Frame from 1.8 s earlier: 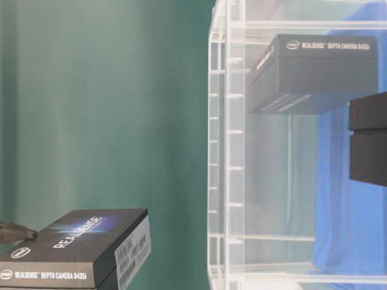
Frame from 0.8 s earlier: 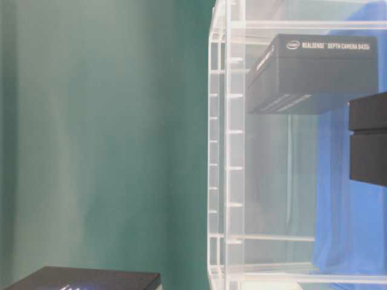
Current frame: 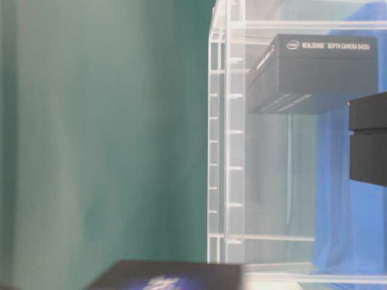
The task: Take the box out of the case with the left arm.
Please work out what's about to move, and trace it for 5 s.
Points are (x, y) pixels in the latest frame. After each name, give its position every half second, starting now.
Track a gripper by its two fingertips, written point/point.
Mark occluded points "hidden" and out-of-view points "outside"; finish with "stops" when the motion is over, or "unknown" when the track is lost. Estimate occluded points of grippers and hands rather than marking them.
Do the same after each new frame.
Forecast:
black RealSense box: (169, 282) (372, 288) stops
robot's left gripper: outside outside outside outside outside outside/(312, 286) outside/(299, 280) outside outside outside outside

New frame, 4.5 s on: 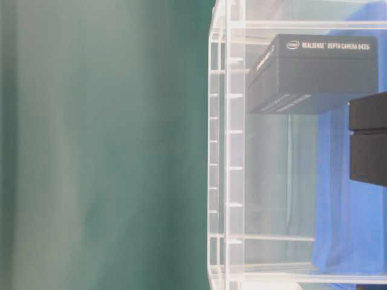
robot's left gripper: outside outside outside outside outside outside/(130, 266) (158, 207)/(145, 134) (182, 131)/(167, 61) (189, 113)/(174, 43) stops

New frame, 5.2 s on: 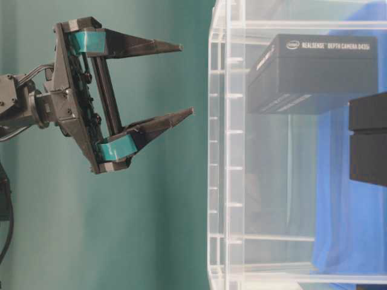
robot's left gripper: (189, 115)/(175, 45) (190, 112)/(175, 42) (207, 100)/(188, 27) (229, 109)/(210, 35) (235, 111)/(217, 38) (235, 114)/(218, 42) (249, 118)/(233, 47) (265, 120)/(248, 50) (286, 113)/(270, 43) (290, 117)/(275, 47) (290, 105)/(280, 59)

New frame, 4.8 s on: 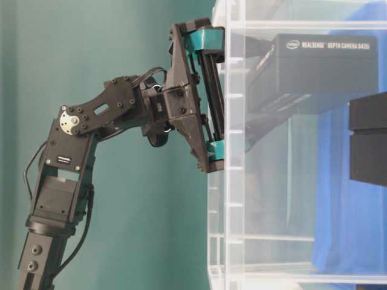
black RealSense box: (313, 74) (313, 74) (288, 71) (222, 63) (158, 60) (132, 65) (132, 65) (133, 65) (129, 57) (118, 36) (113, 27)
robot's left gripper: (291, 117)/(277, 47) (294, 105)/(283, 59) (281, 95)/(270, 51) (211, 98)/(200, 53) (135, 101)/(122, 55) (128, 102)/(115, 56) (129, 102)/(116, 56) (128, 102)/(115, 56) (126, 98)/(112, 50) (111, 77)/(92, 12) (79, 68)/outside

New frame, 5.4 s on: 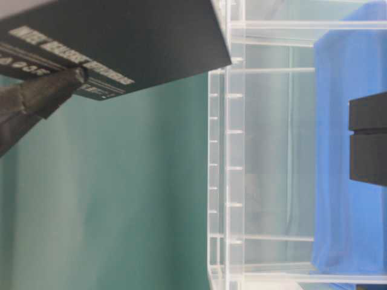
black RealSense box: (115, 27) (267, 29) (337, 36) (357, 36) (359, 31) (365, 26) (369, 23) stops
robot's left gripper: (77, 69)/outside (227, 62)/outside (334, 74)/outside (379, 71)/outside (383, 53)/outside outside (370, 71)/outside (221, 42)/outside (218, 53)/outside (138, 212)/(117, 97) outside

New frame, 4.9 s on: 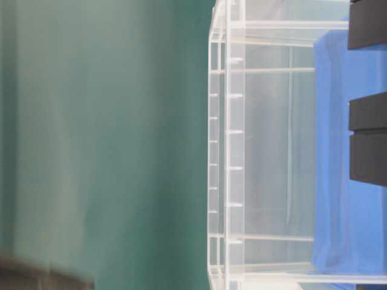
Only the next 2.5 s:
robot's left gripper: outside/(81, 262) outside outside outside outside outside

